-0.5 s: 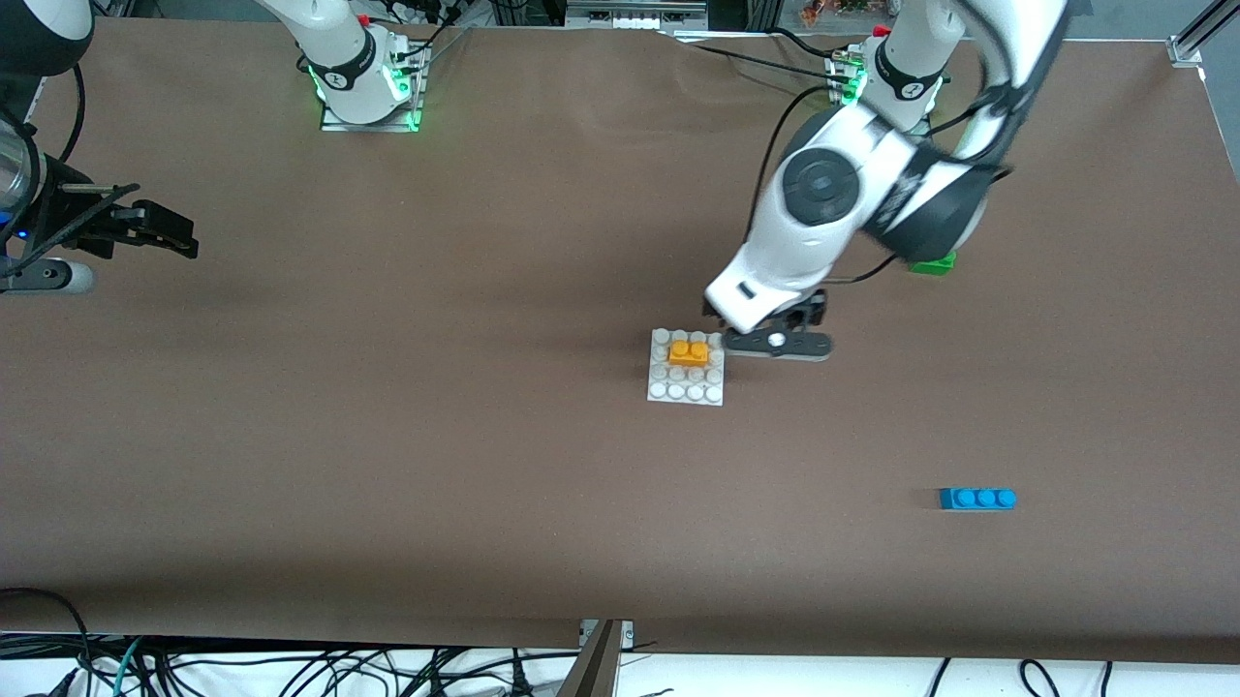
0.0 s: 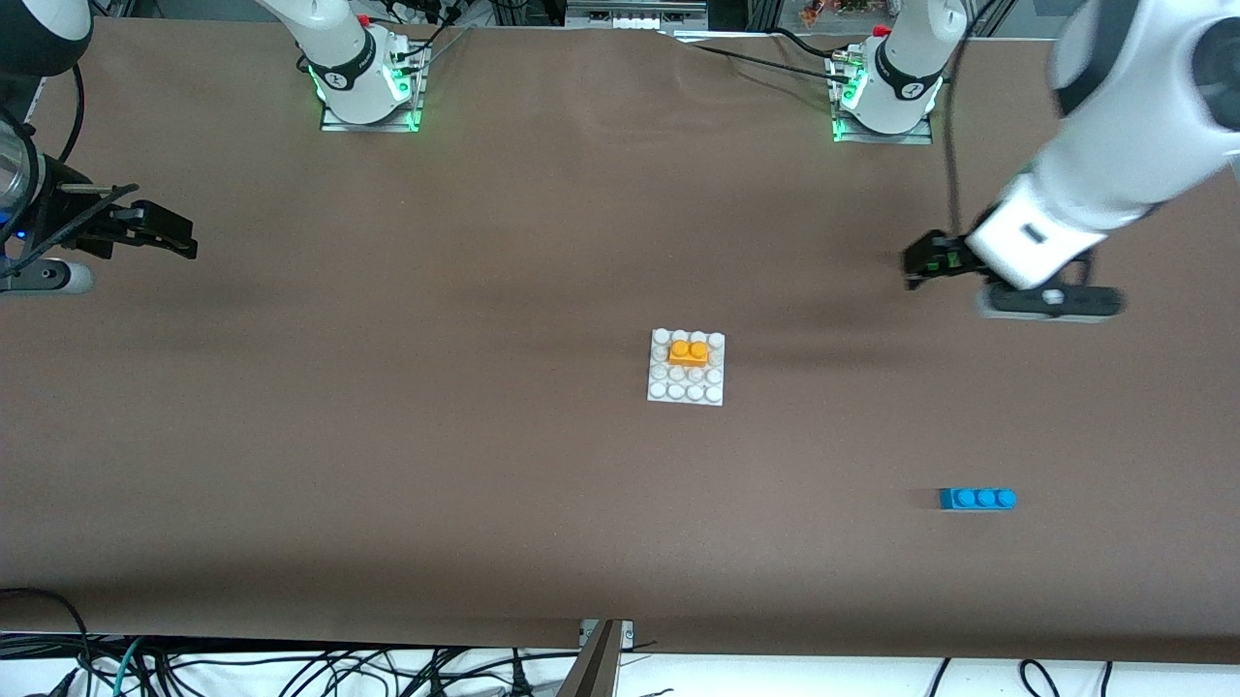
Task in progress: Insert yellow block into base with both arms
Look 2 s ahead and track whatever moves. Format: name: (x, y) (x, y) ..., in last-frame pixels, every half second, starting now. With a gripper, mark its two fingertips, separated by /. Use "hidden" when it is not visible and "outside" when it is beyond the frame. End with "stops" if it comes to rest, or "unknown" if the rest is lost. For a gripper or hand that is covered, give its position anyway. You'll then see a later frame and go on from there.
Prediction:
robot's left gripper: (912, 282)/(984, 285) (1023, 270)/(1096, 265) stops

